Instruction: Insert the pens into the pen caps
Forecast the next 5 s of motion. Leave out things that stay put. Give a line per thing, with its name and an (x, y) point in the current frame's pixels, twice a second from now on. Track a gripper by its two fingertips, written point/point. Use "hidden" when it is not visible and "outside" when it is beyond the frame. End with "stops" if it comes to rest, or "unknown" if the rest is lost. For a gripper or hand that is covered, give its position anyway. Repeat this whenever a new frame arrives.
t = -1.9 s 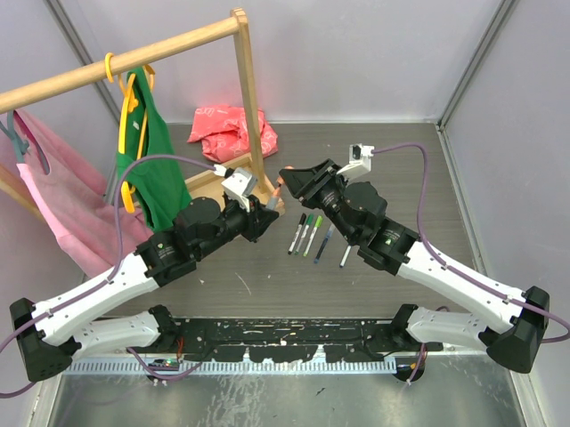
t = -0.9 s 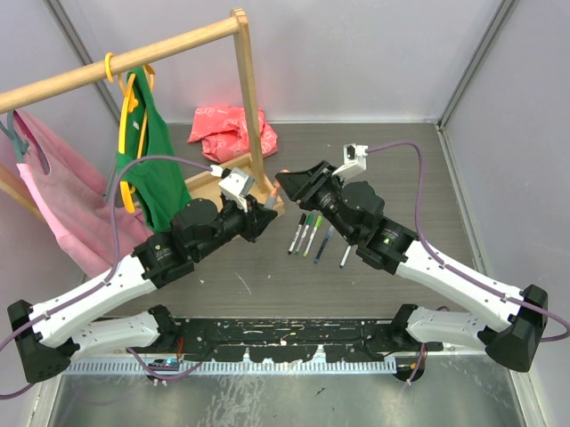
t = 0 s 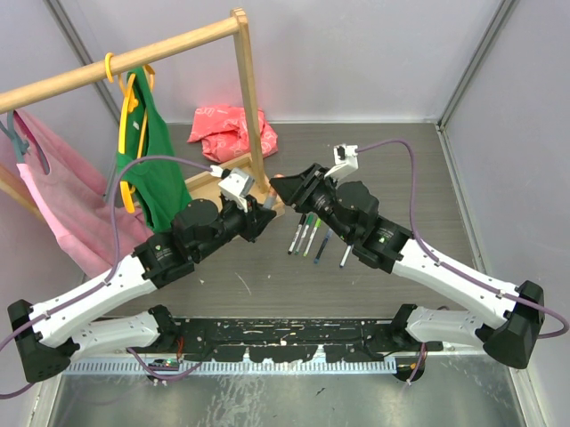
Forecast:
grey highlighter pen with orange tip: (270, 199) (268, 189) (267, 175) (267, 175) (269, 188) (271, 199) (272, 202) (271, 201) (271, 201) (275, 202) (279, 212)
orange pen cap: (275, 184) (273, 173) (273, 156) (271, 158) (273, 171) (276, 182) (277, 185) (276, 184) (276, 184) (280, 184) (286, 193)
robot's left gripper: (270, 207)/(274, 210) (269, 196)/(273, 199) (271, 177)/(276, 180) (272, 180)/(276, 183) (277, 194)/(280, 198) (280, 204)/(282, 209) (281, 208)/(283, 212) (280, 206)/(282, 211) (280, 206)/(282, 211) (281, 204)/(283, 209) (288, 216)/(288, 222)
robot's right gripper: (272, 181)/(278, 183) (267, 173)/(275, 173) (263, 160)/(275, 157) (279, 168)/(295, 161) (290, 160)/(306, 146) (268, 171)/(280, 153) (264, 175)/(270, 164) (262, 179)/(270, 164) (263, 177)/(268, 168) (267, 178)/(270, 170) (268, 196)/(271, 185)

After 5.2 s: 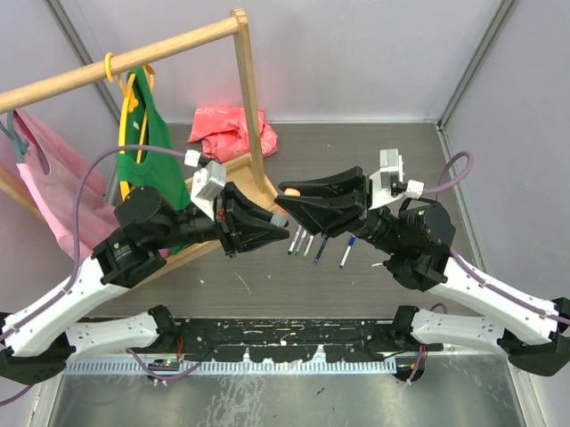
grey highlighter pen with orange tip: (280, 217) (276, 227) (273, 204) (275, 185) (286, 185) (296, 199) (294, 204) stops
orange pen cap: (289, 198) (286, 209) (283, 188) (282, 167) (294, 168) (304, 183) (301, 189) (296, 190) (296, 191) (297, 190) (302, 187)
robot's left gripper: (288, 220)/(288, 226) (283, 229)/(284, 235) (285, 211)/(285, 217) (284, 190)/(286, 195) (291, 191)/(294, 194) (298, 206)/(301, 209) (298, 216)/(301, 219) (293, 214)/(296, 217) (292, 216)/(295, 218) (292, 214)/(296, 217) (280, 212)/(290, 220)
robot's right gripper: (268, 202)/(271, 191) (264, 215)/(266, 205) (268, 201)/(273, 186) (275, 203)/(289, 184) (306, 189)/(325, 183) (327, 197)/(348, 198) (309, 202)/(326, 204) (286, 204)/(301, 207) (285, 201)/(295, 204) (286, 201)/(293, 202) (293, 196)/(300, 198)

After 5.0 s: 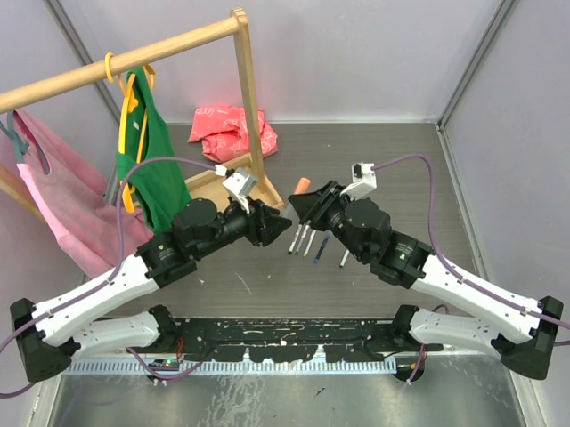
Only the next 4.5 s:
grey highlighter pen with orange tip: (291, 207) (305, 220) (318, 234) (331, 249) (332, 253) stops
orange pen cap: (301, 188) hidden hidden hidden hidden hidden hidden hidden (341, 238) (341, 238)
robot's left gripper: (281, 212)/(291, 220) (262, 214)/(274, 222) (259, 216)/(272, 222) (256, 216)/(268, 222) (256, 216)/(269, 222) (256, 217)/(268, 223) (254, 218)/(267, 224) (254, 219)/(267, 225) (249, 217)/(266, 224) (234, 214)/(257, 220)
robot's right gripper: (292, 197)/(299, 199) (311, 202)/(319, 205) (338, 220)/(345, 224) (336, 235)/(343, 238) (334, 240)/(341, 244) (335, 242)/(342, 246) (335, 242)/(342, 246) (335, 242)/(344, 248) (330, 216)/(351, 226) (339, 190)/(371, 195)

